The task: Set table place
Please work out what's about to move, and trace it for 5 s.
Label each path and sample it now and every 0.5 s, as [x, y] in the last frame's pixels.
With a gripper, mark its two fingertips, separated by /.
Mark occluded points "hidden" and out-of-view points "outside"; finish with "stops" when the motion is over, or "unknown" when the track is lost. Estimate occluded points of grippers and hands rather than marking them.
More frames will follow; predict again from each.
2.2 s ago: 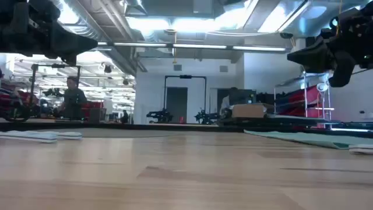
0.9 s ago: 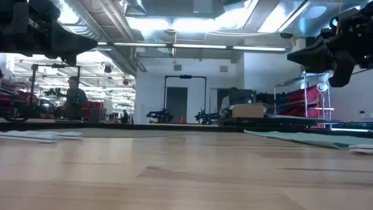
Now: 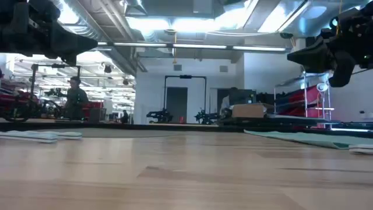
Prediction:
mint green cloth placemat: [326, 139] [326, 139] [326, 139] [326, 139] [326, 139] [326, 139] [326, 139] [326, 139] [324, 139] [310, 139] [290, 138]
right gripper: [287, 56]/[288, 58] [287, 56]/[288, 58] [289, 49]/[290, 51] [292, 37]/[293, 40] outside [277, 6]/[279, 9] [273, 61]/[274, 62] [268, 100]/[271, 102] [262, 128]/[265, 129] [243, 134]/[246, 134] [216, 130]/[220, 131]

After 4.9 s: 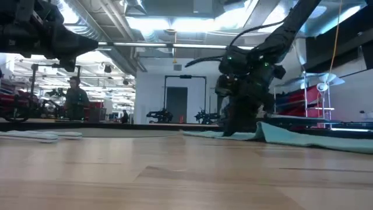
mint green cloth placemat: [293, 138] [281, 139] [279, 139] [279, 139] [279, 139] [278, 139] [273, 139] [266, 139] [256, 139] [237, 139] [221, 138]
left gripper: [98, 43]/[97, 46] [103, 61]/[102, 63] [124, 70]/[123, 72] [151, 87]/[149, 89] [177, 107]/[176, 109] [198, 126]/[196, 127] [192, 134]/[189, 135] [186, 134]/[182, 136] [173, 135]/[169, 136] [150, 130]/[145, 131] [134, 123]/[127, 123]
right gripper: [223, 135]/[226, 136] [192, 111]/[194, 113] [188, 73]/[190, 76] [244, 87]/[247, 89] [312, 113]/[316, 115] [366, 136]/[370, 139] [355, 142]/[360, 143] [337, 136]/[341, 138] [322, 132]/[328, 133] [308, 132]/[313, 133] [295, 130]/[301, 131]

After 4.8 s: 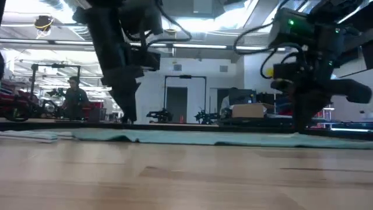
left gripper: [133, 123]/[127, 123] [135, 124]/[127, 123] [136, 125]/[128, 123] [137, 128]/[129, 127] [137, 133]/[131, 137] [139, 133]/[133, 137] [139, 133]/[133, 137] [139, 133]/[133, 137] [139, 133]/[133, 137] [137, 132]/[134, 135] [135, 126]/[132, 129]
right gripper: [296, 131]/[301, 132] [294, 128]/[301, 130] [293, 127]/[301, 129] [290, 135]/[300, 138] [289, 136]/[298, 139] [290, 139]/[301, 141] [287, 139]/[302, 140] [288, 139]/[303, 140] [288, 139]/[303, 140] [293, 138]/[300, 141] [289, 126]/[294, 128]

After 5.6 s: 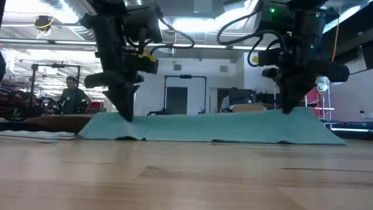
mint green cloth placemat: [214, 128] [212, 124] [215, 125] [226, 129] [226, 129] [226, 129] [223, 126] [219, 120] [214, 113] [213, 103] [213, 96]
brown placemat: [98, 125] [97, 122] [105, 130] [108, 132] stops
left gripper: [132, 120]/[129, 122] [136, 106]/[134, 108] [135, 107]/[131, 109] [132, 115]/[128, 117] [134, 122]/[129, 125] [134, 127]/[129, 131] [131, 124]/[129, 125] [132, 110]/[130, 112] [133, 97]/[131, 99] [136, 85]/[134, 87] [136, 79]/[134, 81]
right gripper: [284, 112]/[287, 114] [283, 107]/[286, 109] [283, 107]/[286, 109] [283, 107]/[286, 109] [283, 107]/[286, 109] [283, 107]/[286, 109] [283, 104]/[286, 106] [283, 98]/[286, 99] [283, 91]/[286, 93] [277, 83]/[280, 85] [273, 77]/[276, 79]

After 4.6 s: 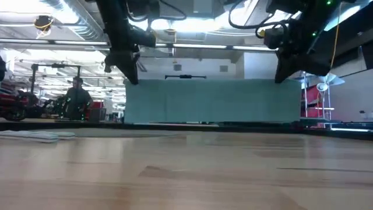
mint green cloth placemat: [213, 101] [213, 95] [190, 108] [172, 118] [172, 119] [172, 119] [172, 120] [175, 118] [183, 110] [187, 102] [188, 105]
left gripper: [137, 82]/[135, 85] [136, 79]/[134, 80] [131, 76]/[128, 77] [127, 73]/[124, 75] [127, 74]/[124, 75] [128, 78]/[125, 79] [128, 80]/[125, 82] [127, 80]/[124, 81] [121, 77]/[118, 79] [117, 70]/[114, 73] [117, 72]/[115, 75]
right gripper: [276, 82]/[278, 83] [273, 76]/[275, 78] [272, 70]/[275, 72] [269, 70]/[273, 71] [254, 90]/[259, 93] [239, 116]/[244, 121] [237, 128]/[241, 133] [242, 123]/[244, 125] [249, 99]/[251, 102] [256, 93]/[259, 95] [259, 94]/[261, 96]

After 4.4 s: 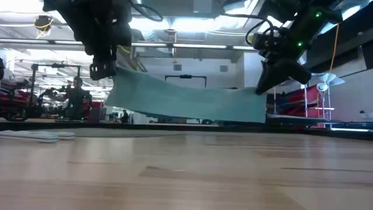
mint green cloth placemat: [186, 101] [188, 104] [189, 107] stops
left gripper: [117, 69]/[114, 72] [117, 71]/[115, 74] [117, 73]/[115, 76] [116, 76]/[114, 78] [115, 78]/[112, 81] [114, 80]/[111, 82] stops
right gripper: [256, 93]/[258, 94] [259, 94]/[261, 96] [261, 95]/[263, 97] [262, 95]/[265, 97] [263, 96]/[266, 98] [264, 96]/[267, 99] [265, 97]/[268, 99] [266, 97]/[268, 99] stops

